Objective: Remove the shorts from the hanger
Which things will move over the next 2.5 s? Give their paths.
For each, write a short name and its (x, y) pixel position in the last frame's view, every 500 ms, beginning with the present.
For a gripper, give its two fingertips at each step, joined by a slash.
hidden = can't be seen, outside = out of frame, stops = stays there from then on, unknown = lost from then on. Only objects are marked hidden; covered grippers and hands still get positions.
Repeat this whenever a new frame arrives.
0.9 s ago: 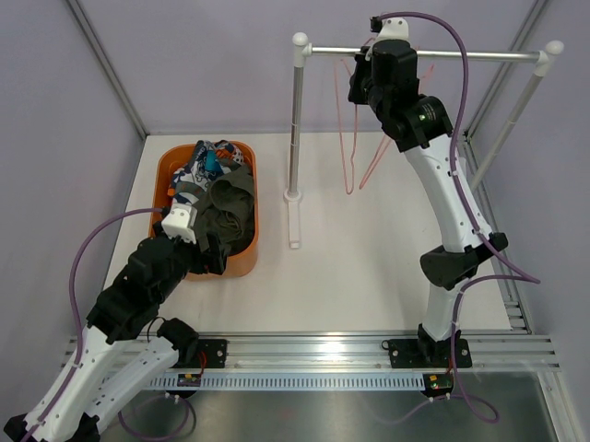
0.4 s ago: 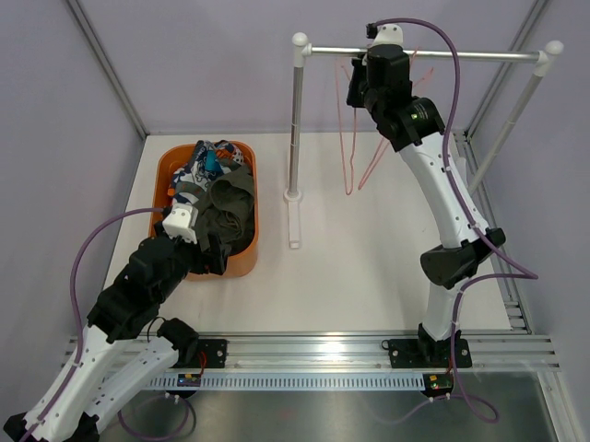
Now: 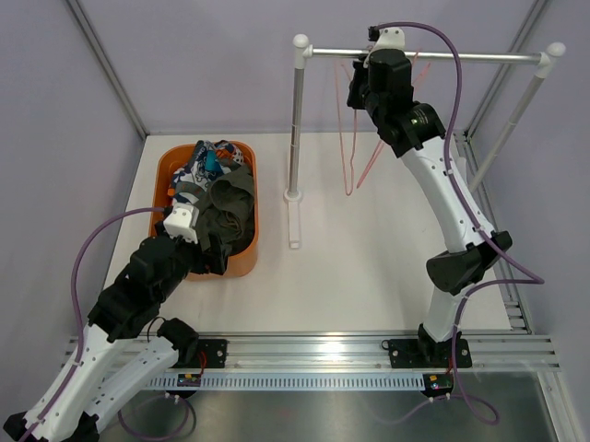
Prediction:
pink wire hanger: (349, 117) (361, 121) (364, 118) (359, 120) (366, 119) (366, 120)
robot's right gripper: (353, 86)/(354, 86) (352, 97)/(360, 98) (360, 103)/(377, 104) (387, 134)/(410, 137) (394, 182)/(421, 185) (388, 196)/(420, 199)

